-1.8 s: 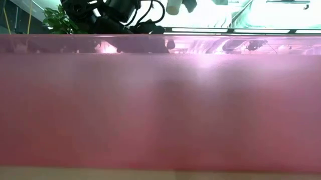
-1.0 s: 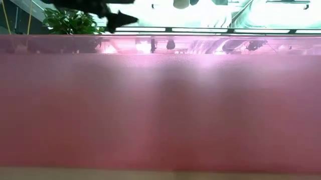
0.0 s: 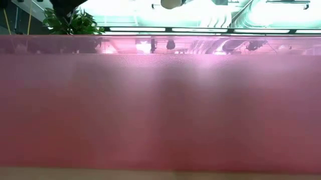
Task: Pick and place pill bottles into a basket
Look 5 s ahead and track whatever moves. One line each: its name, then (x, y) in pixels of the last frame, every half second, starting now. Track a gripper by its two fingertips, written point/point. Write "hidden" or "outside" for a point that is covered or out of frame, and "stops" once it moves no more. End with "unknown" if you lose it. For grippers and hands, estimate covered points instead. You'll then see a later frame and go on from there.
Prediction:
white pill bottle: (171, 0) (174, 0) (175, 0) (172, 1) (168, 4) (162, 10) (160, 13) (161, 18) (152, 36) (152, 42) hidden
left gripper: (93, 0)/(87, 0) (71, 0)/(82, 6) (74, 0)/(79, 18) (83, 13)/(81, 31) (87, 25)/(83, 39) (85, 30)/(81, 43) (79, 28)/(77, 42) (69, 19)/(70, 36) (63, 17)/(64, 35) (62, 23)/(63, 39) (63, 22)/(63, 38)
right gripper: (161, 0)/(169, 0) outside outside outside (155, 0)/(158, 2) (148, 0)/(147, 8) (144, 0)/(141, 11) (145, 4)/(142, 16) (139, 12)/(134, 30) (139, 20)/(134, 35) (129, 39)/(132, 51)

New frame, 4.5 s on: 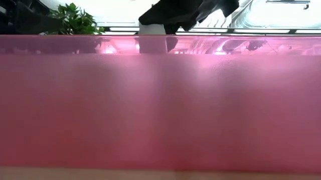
right gripper: (139, 20)/(134, 35) (129, 39)/(132, 51) (130, 63)/(134, 73) (128, 79)/(132, 86) (126, 83)/(130, 90) (122, 81)/(130, 88) (114, 71)/(124, 80) (124, 37)/(126, 51) (151, 10)/(148, 29) (183, 0)/(178, 15) (211, 0)/(205, 2)

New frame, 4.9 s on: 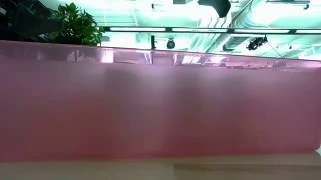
left gripper: (63, 25)/(63, 40) (63, 25)/(63, 40) (63, 25)/(63, 40) (62, 25)/(63, 40) (61, 24)/(62, 39) (59, 22)/(60, 38) (58, 20)/(60, 36) (58, 18)/(60, 35) (59, 21)/(60, 37) stops
right gripper: (205, 0)/(198, 3) (238, 0)/(232, 0) (253, 0)/(243, 2) (264, 3)/(245, 13) (260, 12)/(247, 28) (268, 17)/(252, 34) (264, 30)/(250, 43) (259, 35)/(247, 47) (257, 37)/(246, 48) stops

